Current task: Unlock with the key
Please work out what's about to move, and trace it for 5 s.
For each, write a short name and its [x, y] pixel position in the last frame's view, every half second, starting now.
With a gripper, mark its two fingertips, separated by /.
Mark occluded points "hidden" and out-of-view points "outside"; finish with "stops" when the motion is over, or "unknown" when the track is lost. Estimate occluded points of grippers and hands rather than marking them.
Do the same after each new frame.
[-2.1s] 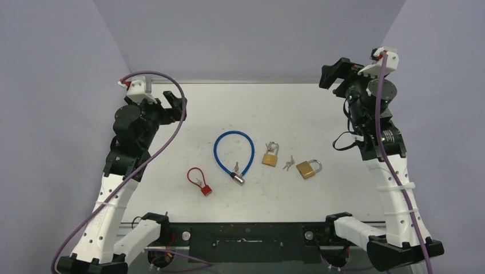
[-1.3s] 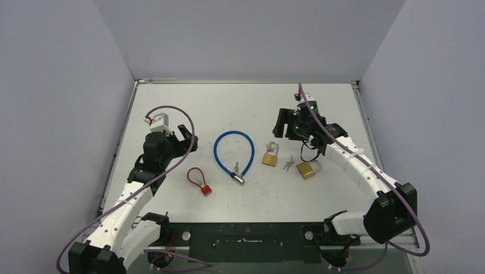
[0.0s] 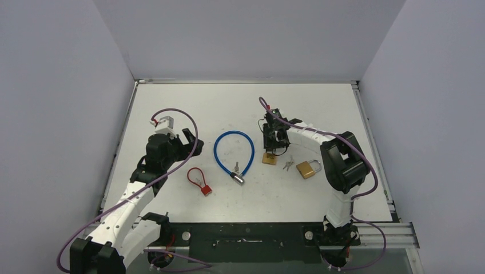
robot's left gripper: [183, 147]/[203, 142] [183, 147]/[203, 142] [183, 147]/[203, 142] [184, 146]/[203, 140] [186, 147]/[205, 141] [187, 149]/[205, 143] [187, 149]/[205, 142] [189, 148]/[206, 142] stops

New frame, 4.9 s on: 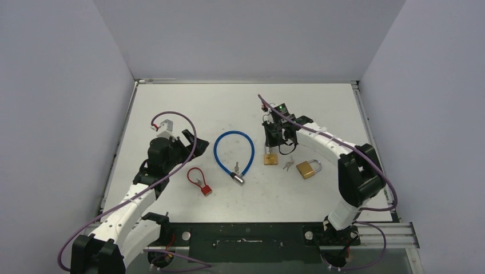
silver padlock keys on a ring: [268, 150] [264, 180] [263, 195] [263, 195] hidden [262, 188] [257, 180] [248, 167] [242, 161] [241, 162] hidden
robot's left gripper: [192, 150]/[208, 142] [194, 155]/[209, 147] [194, 156]/[210, 147] [194, 157]/[209, 149] [193, 158]/[208, 150] [195, 159]/[209, 151] [211, 167]/[221, 158] [228, 156]/[237, 152] [234, 154]/[239, 152] [234, 152]/[238, 150] [240, 144]/[241, 144]
robot's right gripper: [267, 145]/[268, 145] [261, 176]/[263, 175] [259, 186]/[270, 181] [262, 196]/[267, 191] [258, 195]/[265, 186] [258, 187]/[260, 186] [257, 179]/[259, 177] [245, 161]/[247, 160] [240, 157]/[242, 156] [239, 158]/[241, 157] [235, 154]/[248, 148]

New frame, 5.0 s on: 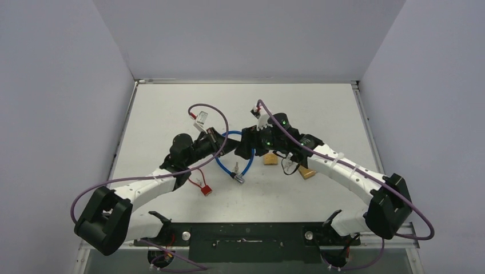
brass padlock with long shackle: [271, 154] [271, 154] [271, 154] [271, 154] [271, 154] hidden hidden hidden [272, 154] [265, 147] [256, 141]
silver padlock keys on a ring: hidden [240, 134] [240, 137] [234, 134] [250, 141] [273, 155] [289, 171] [293, 177] [293, 177] [285, 174] [273, 169]
robot's left gripper: [240, 142]/[241, 142] [238, 118]/[239, 119] [239, 120]/[239, 121] [238, 117]/[238, 118] [224, 110]/[234, 113] [241, 145]/[263, 144] [261, 156]/[283, 158] [262, 158]/[280, 160] [265, 158]/[278, 159] [260, 155]/[273, 156] [248, 144]/[261, 140]
robot's right gripper: [235, 152]/[249, 146] [242, 126]/[247, 121] [238, 129]/[240, 126] [235, 128]/[236, 127] [250, 130]/[251, 129] [282, 163]/[284, 163] [295, 172]/[297, 173] [295, 173]/[297, 174] [295, 175]/[297, 175] [291, 173]/[292, 173] [275, 166]/[277, 166]

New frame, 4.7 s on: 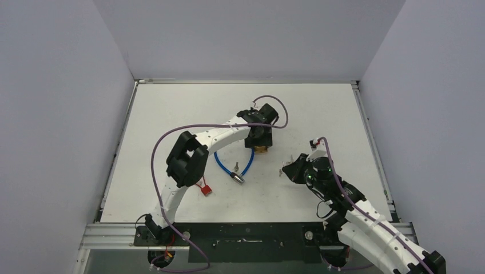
brass padlock with long shackle: [261, 144] [252, 139] [251, 139] [251, 138] [251, 138] [251, 137] stops
silver padlock keys on a ring: [281, 173] [265, 166] [256, 155] [257, 158] [258, 157] [256, 157] [257, 155] [258, 153] [257, 152] [257, 150] [256, 146]
robot's left gripper: [254, 148]/[267, 147] [246, 144]/[258, 139] [249, 146]/[260, 141] [249, 144]/[260, 138] [249, 146]/[260, 139] [249, 144]/[260, 138] [250, 144]/[260, 137] [250, 143]/[261, 136] stops
robot's right gripper: [283, 169]/[285, 169] [267, 164]/[268, 164] [257, 152]/[259, 152] [258, 154]/[260, 154] [259, 154]/[261, 154] [258, 154]/[259, 154] [260, 152]/[261, 152] [260, 150]/[261, 150] [258, 148]/[260, 148] stops

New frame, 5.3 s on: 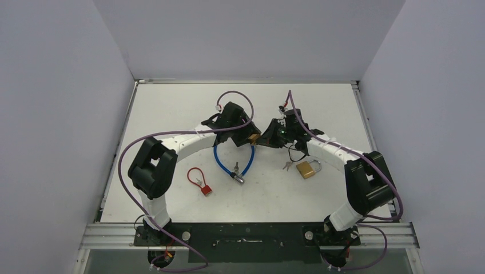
brass padlock with long shackle: [249, 134] [250, 133] [250, 129] [250, 123] [249, 123] [248, 118] [249, 109] [250, 110] [258, 121] [259, 125] [262, 128]
silver padlock keys on a ring: [255, 144] [255, 143] [255, 139] [253, 136] [252, 137] [252, 134] [253, 129] [250, 129] [252, 139] [248, 143] [253, 146]
robot's left gripper: [250, 141]/[260, 133] [248, 139]/[257, 131] [248, 133]/[257, 126] [246, 129]/[256, 123] [245, 129]/[254, 122] [245, 124]/[253, 117] [248, 118]/[254, 110] [248, 116]/[255, 114] [254, 124]/[260, 127] [253, 129]/[259, 132] [244, 120]/[254, 125]
robot's right gripper: [257, 141]/[259, 142] [255, 139]/[257, 140] [259, 132]/[266, 132] [252, 137]/[259, 137] [252, 134]/[255, 134] [253, 128]/[254, 129] [254, 120]/[256, 124] [269, 108]/[282, 109] [258, 108]/[271, 108] [261, 114]/[264, 115] [264, 115]/[267, 116]

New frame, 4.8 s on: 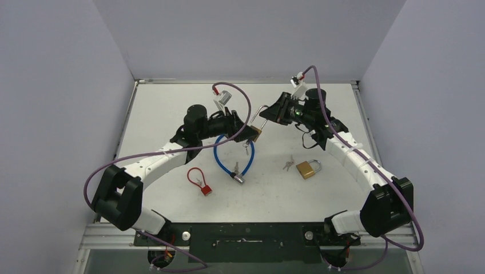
brass padlock with long shackle: [258, 126] [272, 132] [274, 133] [273, 132] [271, 129] stops
silver padlock keys on a ring: [248, 145] [264, 146] [266, 145] [266, 143] [267, 141] [267, 141] hidden hidden hidden hidden [267, 141]
small silver cable-lock keys: [236, 167] [236, 167] [236, 167] [236, 167] [236, 167] [236, 167] [236, 167] [236, 167] [236, 169] [236, 163] [235, 141]
robot's left gripper: [250, 127]/[258, 131] [241, 119]/[252, 124] [243, 130]/[254, 132] [242, 127]/[253, 128] [233, 124]/[246, 122] [211, 129]/[227, 124] [194, 137]/[212, 129] [192, 142]/[210, 134] [191, 143]/[209, 134] [192, 143]/[210, 135] [207, 129]/[221, 123]
robot's right gripper: [261, 114]/[263, 114] [272, 121]/[274, 122] [275, 126]/[278, 127] [272, 116]/[274, 117] [275, 108]/[286, 113] [250, 118]/[262, 118] [231, 162]/[241, 159] [234, 167]/[238, 166] [235, 170]/[237, 169] [236, 159]/[237, 159] [239, 130]/[241, 129]

